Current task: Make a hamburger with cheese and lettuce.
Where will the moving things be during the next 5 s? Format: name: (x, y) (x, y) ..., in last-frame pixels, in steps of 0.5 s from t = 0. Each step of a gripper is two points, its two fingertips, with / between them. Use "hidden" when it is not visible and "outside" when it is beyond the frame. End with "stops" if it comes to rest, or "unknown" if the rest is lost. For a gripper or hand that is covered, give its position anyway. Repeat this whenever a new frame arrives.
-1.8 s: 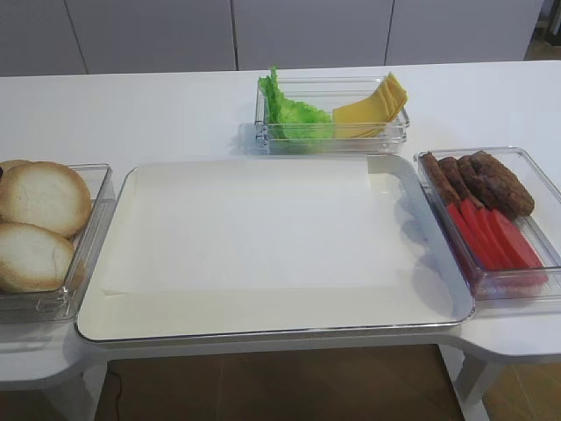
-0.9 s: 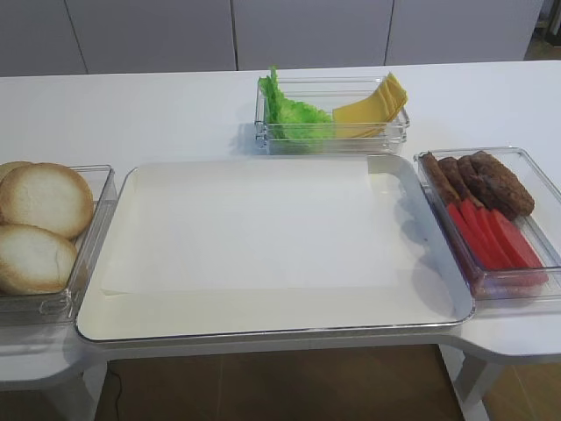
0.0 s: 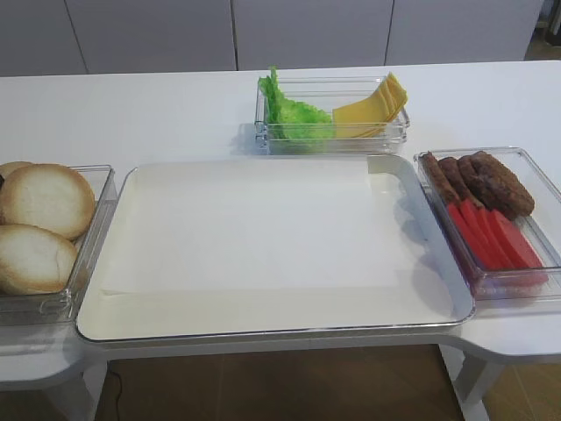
toasted bun half: (16, 200) (16, 200) (16, 198) (14, 172) (2, 122) (21, 84) (93, 91) (188, 142) (268, 187) (268, 201) (268, 209)
toasted bun half: (47, 202) (47, 202) (47, 201) (59, 195) (53, 197) (53, 210) (53, 218) stops
robot's left gripper: outside outside outside outside outside outside (88, 71)/(94, 70) (220, 144)/(225, 142) (236, 178)/(241, 177) (238, 195)/(243, 193) (238, 202)/(243, 200)

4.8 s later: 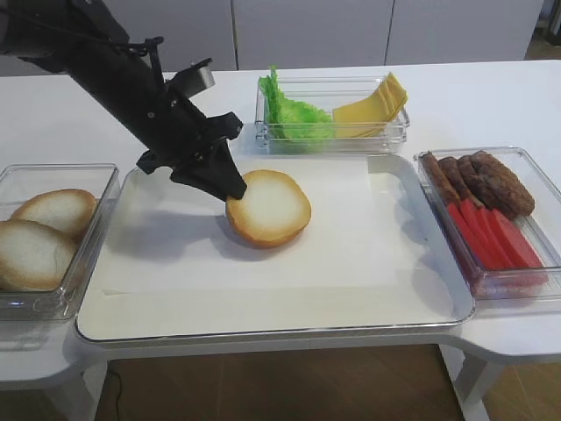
toasted bun half: (268, 208) (268, 211) (273, 213) (278, 216) (282, 219) (286, 221) (289, 224) (290, 226) stops
robot's left gripper: (238, 199)/(243, 198) (238, 202)/(243, 200) (251, 206)/(256, 205) (248, 207)/(253, 206) (254, 211)/(259, 209) (260, 214)/(265, 213) (257, 214)/(274, 209) (252, 206)/(284, 197) (171, 158)/(207, 163) (58, 93)/(102, 102) outside

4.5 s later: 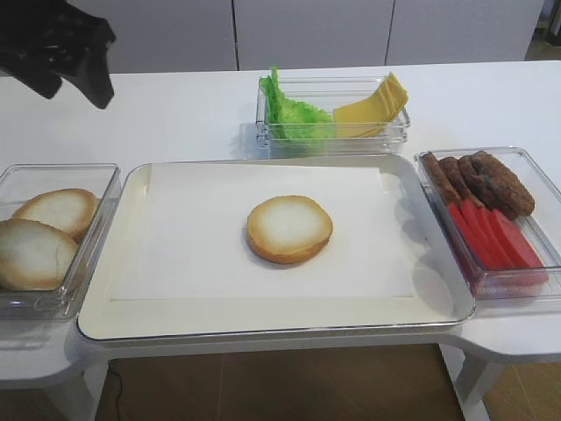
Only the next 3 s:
robot's left gripper: (54, 91)/(97, 99) outside outside outside outside outside outside

